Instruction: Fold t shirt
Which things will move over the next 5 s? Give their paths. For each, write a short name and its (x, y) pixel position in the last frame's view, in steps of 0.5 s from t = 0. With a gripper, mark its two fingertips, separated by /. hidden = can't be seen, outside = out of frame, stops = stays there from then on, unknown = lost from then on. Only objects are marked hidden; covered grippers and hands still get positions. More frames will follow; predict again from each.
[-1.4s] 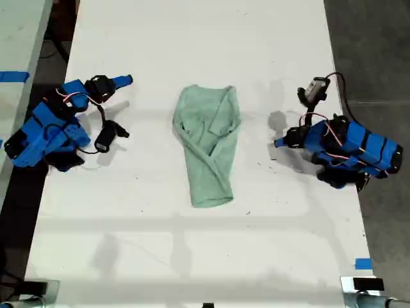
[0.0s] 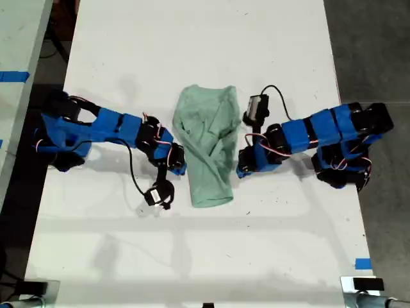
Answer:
green t-shirt: (208, 141) (207, 141) (207, 141) (207, 141) (208, 141) (210, 129) (212, 122) stops
robot's left gripper: (187, 172)/(187, 172) (193, 194)/(200, 195) (198, 195)/(198, 195) (198, 195)/(198, 195) (199, 194)/(199, 194) (193, 126)/(193, 126) (177, 88)/(187, 86) (155, 57)/(155, 57) (142, 92)/(142, 92) (135, 85)/(135, 85) (134, 87)/(134, 87)
robot's right gripper: (242, 173)/(241, 173) (238, 172)/(237, 172) (239, 176)/(237, 176) (231, 182)/(222, 182) (229, 195)/(228, 195) (235, 135)/(234, 134) (260, 97)/(241, 91) (284, 111)/(283, 110) (268, 143)/(267, 144) (275, 139)/(274, 139) (276, 144)/(276, 144)

